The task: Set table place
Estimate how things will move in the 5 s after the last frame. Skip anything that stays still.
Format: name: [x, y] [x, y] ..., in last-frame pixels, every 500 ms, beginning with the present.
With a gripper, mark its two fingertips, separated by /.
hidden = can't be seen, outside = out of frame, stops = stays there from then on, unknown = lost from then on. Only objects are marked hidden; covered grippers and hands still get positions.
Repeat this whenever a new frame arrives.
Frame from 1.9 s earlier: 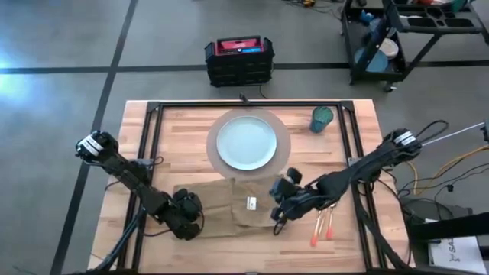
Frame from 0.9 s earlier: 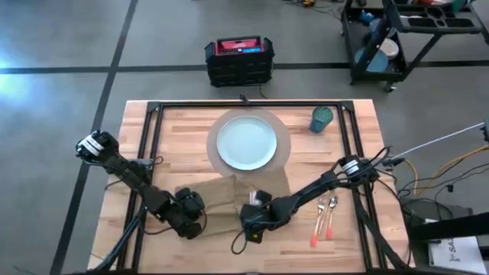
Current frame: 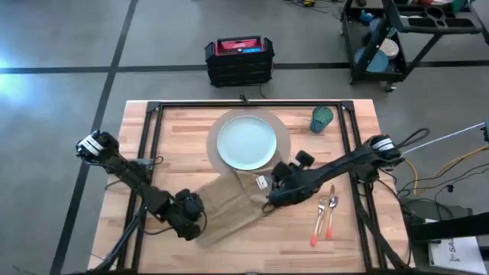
tan cloth napkin: [235, 201] [229, 214] [228, 215] [225, 208] [222, 202] [219, 197] [217, 199] [212, 202] stops
left gripper: [194, 216]/[197, 218] [189, 218]/[192, 220] [197, 234]/[200, 236] [195, 227]/[198, 229] [193, 220]/[196, 222] [191, 214]/[194, 216] [188, 216]/[191, 218] [183, 217]/[186, 219] stops
right gripper: [273, 185]/[275, 182] [278, 197]/[280, 194] [277, 197]/[280, 194] [260, 201]/[263, 198] [244, 205]/[246, 202] [232, 207]/[235, 204] [246, 199]/[248, 196] [254, 200]/[256, 197] [245, 210]/[247, 207] [248, 199]/[250, 196] [247, 206]/[249, 203]

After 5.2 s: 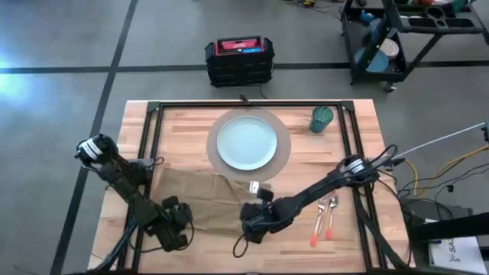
tan cloth napkin: [211, 202] [211, 202] [210, 201] [210, 201] [219, 205] [219, 205] [219, 205] [219, 205] [228, 213] [231, 215] [231, 215]
left gripper: [183, 216]/[186, 218] [183, 216]/[186, 218] [182, 216]/[185, 218] [183, 216]/[186, 218] [184, 215]/[187, 217] [186, 212]/[189, 215] [191, 210]/[194, 212] [197, 208]/[200, 210] [203, 215]/[206, 217] [198, 225]/[202, 227] [173, 241]/[185, 244]
right gripper: [244, 215]/[246, 212] [245, 201]/[248, 198] [254, 199]/[256, 196] [247, 214]/[249, 211] [264, 226]/[267, 223] [254, 209]/[257, 206] [252, 217]/[254, 214] [250, 224]/[252, 221] [262, 239]/[264, 236] [279, 249]/[284, 247] [280, 254]/[290, 254]

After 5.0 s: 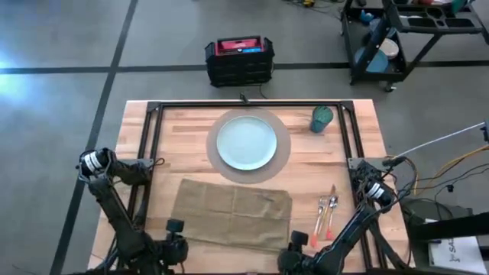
tan cloth napkin: [231, 215] [231, 215] [231, 215] [231, 220] [233, 219] [233, 215] [235, 209] [234, 206] stops
left gripper: [173, 241]/[185, 244] [173, 235]/[183, 237] [176, 236]/[180, 237] [177, 242]/[180, 243] [177, 240]/[180, 241] [176, 229]/[179, 230] [182, 214]/[185, 215] [184, 199]/[187, 200] [184, 196]/[187, 196] stops
right gripper: [280, 254]/[290, 254] [280, 248]/[290, 250] [282, 249]/[285, 250] [283, 251]/[286, 252] [285, 247]/[288, 248] [287, 237]/[290, 238] [285, 219]/[288, 220] [280, 205]/[283, 205] stops

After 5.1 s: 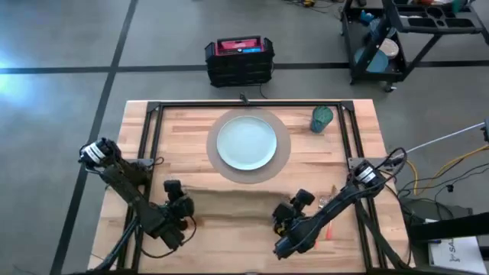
tan cloth napkin: [233, 205] [234, 205] [234, 213] [232, 214] [231, 214] [233, 214] [236, 214] [243, 215] [251, 217] stops
left gripper: [182, 195]/[189, 198] [185, 202]/[189, 205] [182, 199]/[186, 201] [175, 197]/[181, 202] [169, 202]/[174, 210] [171, 202]/[175, 209] [177, 202]/[180, 206] [184, 203]/[187, 207] [192, 205]/[194, 208] [194, 207]/[197, 212] [196, 205]/[199, 213]
right gripper: [277, 205]/[284, 204] [277, 216]/[281, 215] [277, 236]/[280, 235] [255, 219]/[259, 217] [228, 192]/[232, 191] [222, 174]/[228, 175] [224, 163]/[232, 165] [221, 164]/[230, 168] [216, 170]/[227, 174] [209, 182]/[218, 187] [206, 189]/[214, 194]

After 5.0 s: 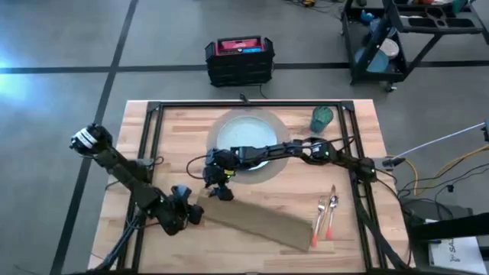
left gripper: [196, 205]/[199, 213] [198, 207]/[200, 213] [198, 208]/[200, 211] [198, 208]/[200, 211] [196, 207]/[199, 211] [196, 203]/[198, 208] [194, 202]/[197, 208] [189, 196]/[194, 205] [192, 199]/[196, 205] stops
right gripper: [206, 189]/[214, 194] [206, 192]/[212, 194] [207, 192]/[210, 193] [208, 192]/[211, 194] [208, 192]/[211, 194] [208, 190]/[211, 192] [207, 185]/[210, 186] stops

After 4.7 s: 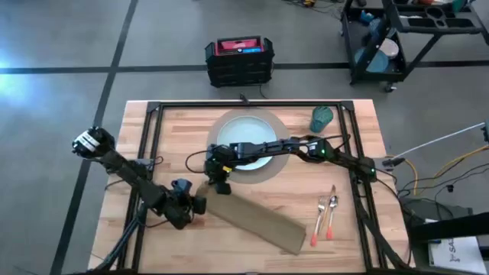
tan cloth napkin: [248, 218] [245, 217] [234, 212] [223, 198] [212, 185] [216, 189] [223, 194] [228, 196] stops
left gripper: [196, 202]/[199, 205] [195, 199]/[198, 202] [188, 187]/[190, 190] [184, 177]/[186, 180] [180, 167]/[183, 170] [191, 180]/[193, 183] [206, 193]/[208, 196] [215, 197]/[218, 200] [218, 197]/[220, 201] stops
right gripper: [207, 183]/[210, 185] [205, 180]/[208, 181] [199, 171]/[202, 173] [198, 161]/[201, 162] [197, 150]/[200, 152] [207, 165]/[210, 167] [219, 179]/[222, 181] [227, 186]/[230, 188] [229, 188]/[233, 190] stops

